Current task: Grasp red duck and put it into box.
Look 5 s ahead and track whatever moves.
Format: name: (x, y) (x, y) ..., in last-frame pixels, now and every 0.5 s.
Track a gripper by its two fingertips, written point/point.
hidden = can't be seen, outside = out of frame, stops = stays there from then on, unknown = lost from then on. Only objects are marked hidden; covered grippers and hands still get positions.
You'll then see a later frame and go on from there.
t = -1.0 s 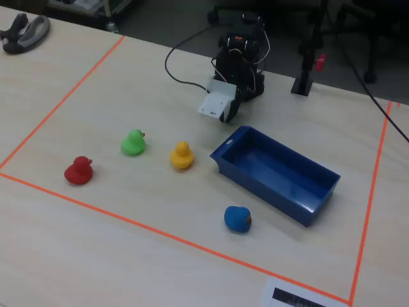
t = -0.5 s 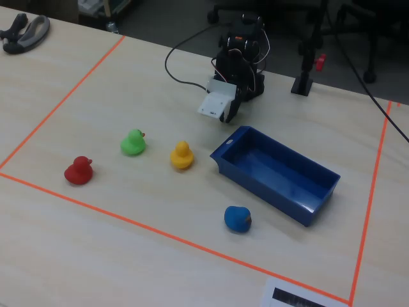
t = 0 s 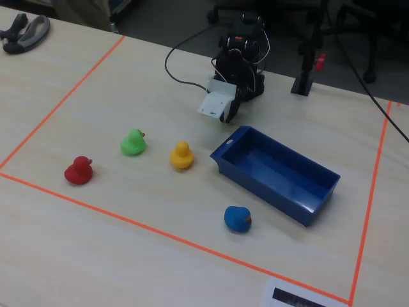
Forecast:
red duck: (79, 171) (79, 171) (79, 171) (79, 171) (79, 171) (79, 171) (79, 171) (79, 171) (79, 171) (75, 166) (167, 163)
gripper: (224, 122)/(225, 122) (224, 122)/(225, 122) (223, 122)/(224, 122) (223, 122)/(224, 122) (209, 117)/(212, 118) (116, 76)/(129, 84) (74, 131)/(86, 145) (72, 159)/(82, 172) (71, 168)/(80, 182) (72, 169)/(73, 171) (129, 148)/(131, 150)

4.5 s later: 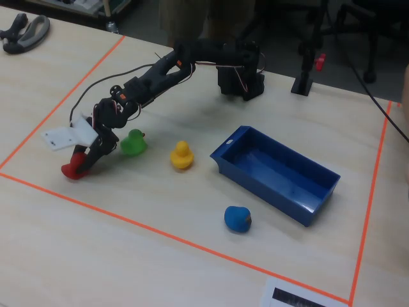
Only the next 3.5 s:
red duck: (75, 166) (167, 163) (258, 159) (289, 168) (298, 176) stops
gripper: (72, 169)/(73, 171) (129, 148)/(131, 150) (269, 159)/(271, 160) (282, 161)/(291, 165) (243, 138)/(246, 138) (201, 96)/(201, 96) (202, 119)/(202, 119) (220, 123)/(220, 123)

